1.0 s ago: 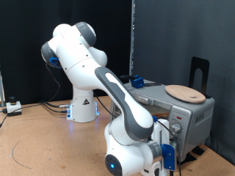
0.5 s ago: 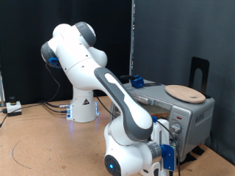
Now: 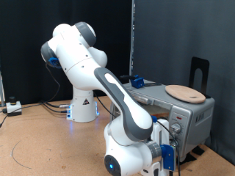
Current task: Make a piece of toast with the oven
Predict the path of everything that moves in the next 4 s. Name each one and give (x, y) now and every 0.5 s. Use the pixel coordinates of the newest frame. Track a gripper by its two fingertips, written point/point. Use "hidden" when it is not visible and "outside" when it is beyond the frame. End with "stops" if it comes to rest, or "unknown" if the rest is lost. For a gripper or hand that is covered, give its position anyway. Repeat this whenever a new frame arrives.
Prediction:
gripper: (173, 148)/(173, 140) (171, 157)/(171, 141) (170, 160)/(171, 139) (171, 155)/(172, 140) (173, 146)/(173, 143) (173, 145)/(173, 142) (173, 145)/(172, 142) (173, 147)/(171, 142) (171, 156)/(166, 138)

